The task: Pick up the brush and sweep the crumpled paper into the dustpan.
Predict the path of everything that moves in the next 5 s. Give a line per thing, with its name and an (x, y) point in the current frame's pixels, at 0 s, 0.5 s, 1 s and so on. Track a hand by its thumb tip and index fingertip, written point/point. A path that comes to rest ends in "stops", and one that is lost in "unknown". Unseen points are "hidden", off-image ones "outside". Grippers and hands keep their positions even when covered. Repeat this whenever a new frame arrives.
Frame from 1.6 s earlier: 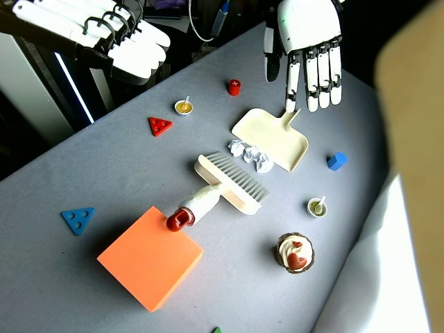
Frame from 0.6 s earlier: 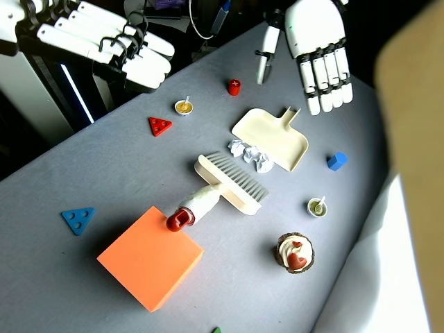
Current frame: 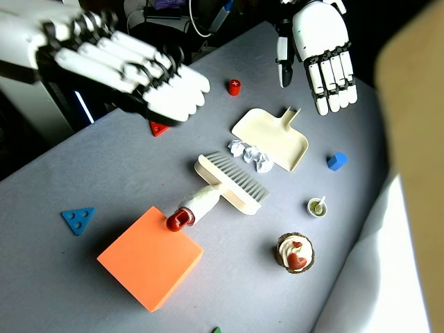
cream dustpan: (272, 137) (272, 137) (272, 137) (272, 137) (272, 137) (272, 138) (270, 136) (263, 126) (263, 126) (268, 132) (275, 138)
left robot hand: (128, 97)/(208, 86) (143, 121)/(216, 117) (158, 145)/(224, 148) (170, 163)/(231, 170) (178, 171)/(236, 178) (182, 176)/(240, 183) (178, 174)/(239, 179) (158, 167)/(226, 161) (147, 181)/(222, 155) (147, 199)/(225, 167) (150, 198)/(227, 170)
right robot hand: (284, 87)/(323, 114) (280, 92)/(316, 119) (276, 97)/(309, 123) (276, 102)/(306, 127) (278, 105)/(307, 130) (276, 108)/(302, 133) (277, 112)/(297, 131) (281, 110)/(292, 123) (281, 110)/(293, 124) (287, 115)/(298, 128) (293, 121)/(305, 134)

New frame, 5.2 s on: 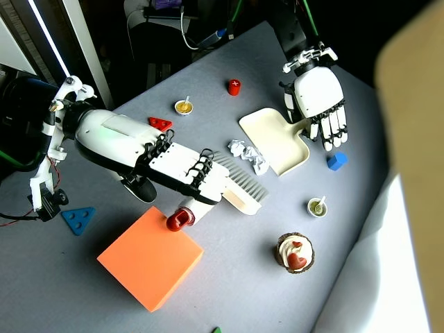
cream brush with red handle tip: (221, 189) (221, 189) (221, 189) (221, 189) (221, 189) (221, 189) (218, 188) (213, 187) (208, 182) (211, 157) (218, 146)
cream dustpan: (277, 140) (283, 143) (284, 146) (287, 149) (289, 150) (287, 151) (288, 151) (288, 150) (287, 149) (286, 147) (284, 147)
left robot hand: (151, 198)/(228, 172) (159, 203)/(236, 177) (169, 206)/(243, 183) (180, 209)/(251, 187) (194, 213)/(258, 198) (201, 213)/(262, 201) (206, 216)/(247, 202) (204, 221)/(229, 202) (201, 217)/(225, 197) (214, 194)/(230, 170) (220, 185)/(237, 163)
right robot hand: (295, 123)/(307, 136) (301, 125)/(314, 138) (302, 128)/(316, 140) (305, 129)/(319, 140) (307, 129)/(321, 140) (305, 130)/(319, 141) (305, 129)/(319, 139) (305, 128)/(319, 138) (305, 127)/(319, 137) (305, 125)/(317, 134) (301, 125)/(314, 134)

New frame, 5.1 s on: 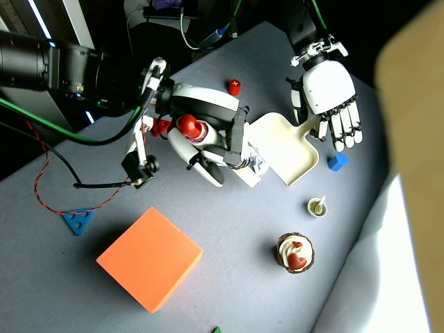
cream brush with red handle tip: (220, 145) (234, 142) (246, 140) (249, 136) (251, 133) (252, 130) (253, 126) (252, 127) (248, 129) (221, 146) (186, 168)
crumpled paper ball: (250, 154) hidden hidden hidden hidden hidden hidden hidden hidden (265, 139) (263, 138)
crumpled paper ball: (261, 165) hidden hidden hidden hidden hidden hidden hidden hidden (277, 148) (273, 148)
left robot hand: (221, 184)/(239, 162) (236, 182)/(251, 159) (248, 179)/(262, 156) (254, 177)/(267, 155) (258, 173)/(270, 151) (261, 167)/(272, 147) (263, 161)/(274, 143) (260, 163)/(274, 144) (253, 169)/(273, 149) (220, 187)/(247, 167) (180, 211)/(213, 189)

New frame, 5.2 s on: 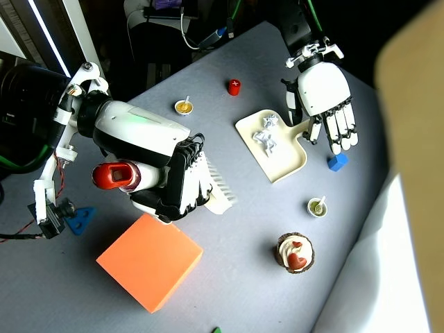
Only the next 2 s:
cream brush with red handle tip: (173, 176) (186, 182) (201, 182) (194, 190) (187, 198)
left robot hand: (167, 220)/(202, 197) (174, 212)/(216, 190) (172, 184)/(244, 169) (157, 166)/(221, 156) (142, 149)/(198, 144)
right robot hand: (294, 126)/(307, 138) (291, 127)/(311, 149) (294, 127)/(314, 149) (308, 123)/(332, 146) (322, 119)/(351, 143)

